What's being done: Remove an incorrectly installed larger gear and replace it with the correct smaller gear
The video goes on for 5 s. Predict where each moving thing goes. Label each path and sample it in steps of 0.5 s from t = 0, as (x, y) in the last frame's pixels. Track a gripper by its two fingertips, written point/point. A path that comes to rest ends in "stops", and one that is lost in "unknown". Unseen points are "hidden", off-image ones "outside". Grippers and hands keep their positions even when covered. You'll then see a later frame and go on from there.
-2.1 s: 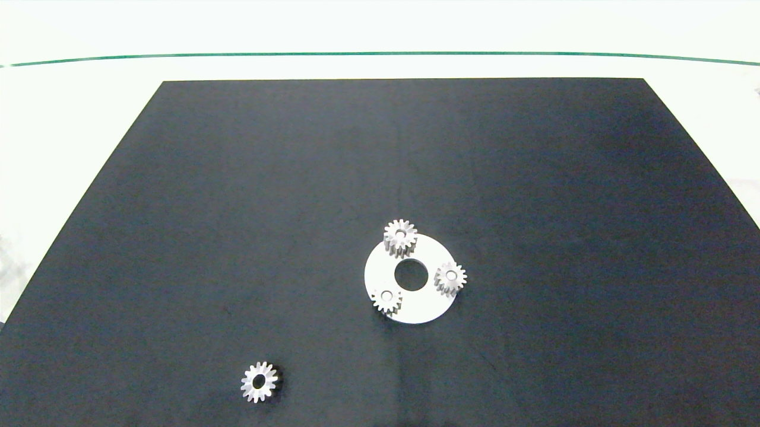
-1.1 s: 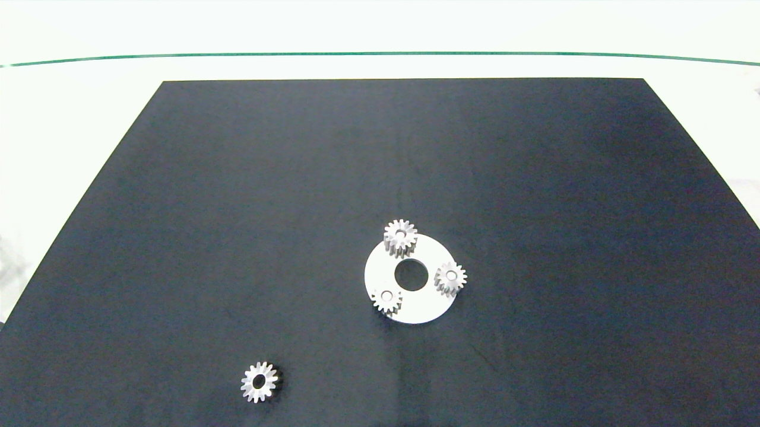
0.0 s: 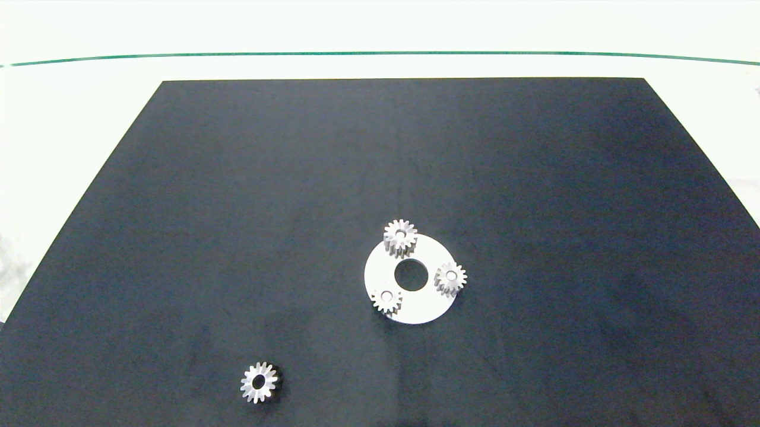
robot's right gripper: outside (729, 273)/outside (593, 259)/(652, 222) (497, 254)/(548, 213) (449, 249)/(496, 210) (407, 253)/(454, 209) (388, 250)/(435, 209) (386, 251)/(431, 212) (384, 249)/(427, 214) (386, 247)/(422, 218) (386, 243)/(415, 220)

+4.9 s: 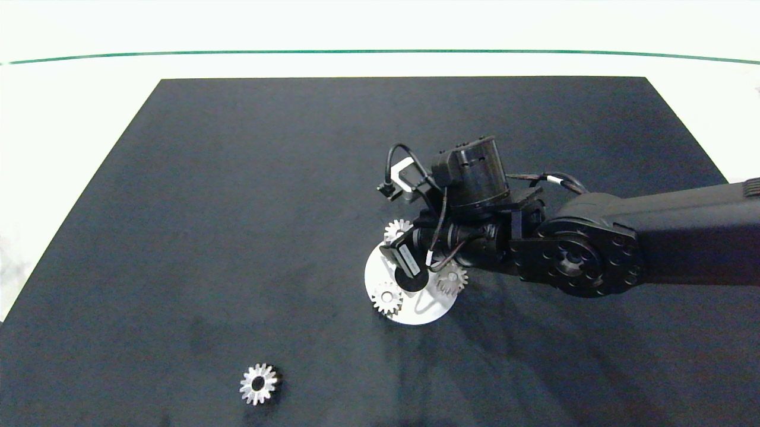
larger silver gear: (400, 238) (400, 238) (403, 236) (402, 237) (401, 237) (407, 223) (444, 210) (513, 212) (549, 230) (560, 238) (562, 242)
robot's right gripper: (386, 243)/(416, 219) (387, 241)/(411, 224) (393, 237)/(410, 225) (394, 237)/(408, 228) (391, 236)/(405, 227) (395, 222)/(410, 213) (438, 209)/(454, 200) (507, 210)/(523, 203) (542, 226)/(560, 221) (550, 237)/(567, 232) (537, 241)/(598, 228)

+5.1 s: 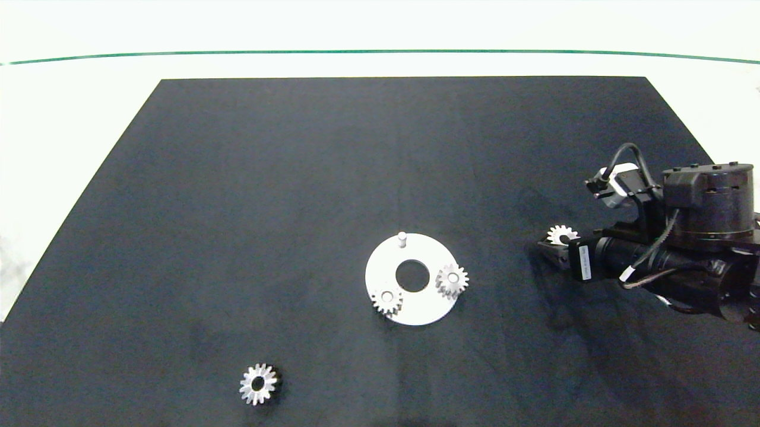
robot's left gripper: outside outside outside (121, 399)/outside (154, 402)/outside (191, 372)/outside (218, 358)/outside (234, 357)/outside (244, 355)/outside (250, 357)/(284, 424) (255, 363)/(284, 418)
robot's right gripper: (541, 242)/(603, 229) (589, 250)/(661, 235) (678, 264)/outside (730, 257)/outside outside outside outside outside outside stops

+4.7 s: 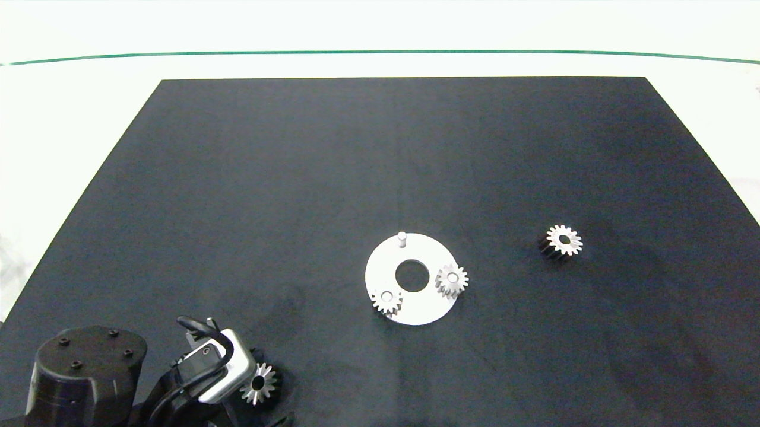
smaller silver gear: (260, 383) (261, 385) (263, 387) (264, 389) (264, 390) (264, 378) (274, 349) (296, 318) (330, 294) (356, 279) (382, 259)
robot's left gripper: (253, 358)/(286, 419) (257, 367)/(282, 416) (259, 374)/(278, 412) (262, 381)/(275, 408) (264, 387)/(272, 404) (260, 381)/(269, 398) (274, 345)/(283, 360) (291, 317)/(300, 333) (330, 291)/(339, 306) (362, 276)/(371, 291) (378, 254)/(387, 268)

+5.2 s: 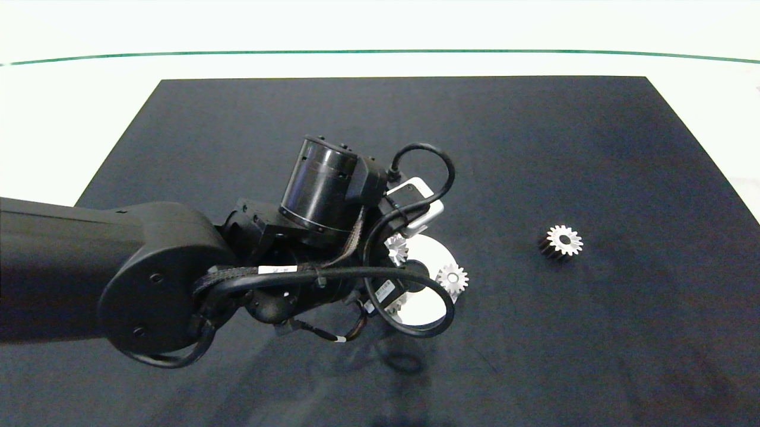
smaller silver gear: (393, 250) (405, 241) (403, 237) (399, 234) (397, 235) (397, 237) stops
robot's left gripper: (387, 249)/(396, 263) (401, 240)/(410, 253) (407, 233)/(416, 245) (395, 225)/(404, 237) (393, 229)/(401, 241) (393, 233)/(401, 243) (394, 234)/(401, 244) (378, 218)/(414, 271) (375, 220)/(411, 273) (364, 204)/(403, 260) (287, 168)/(337, 224)

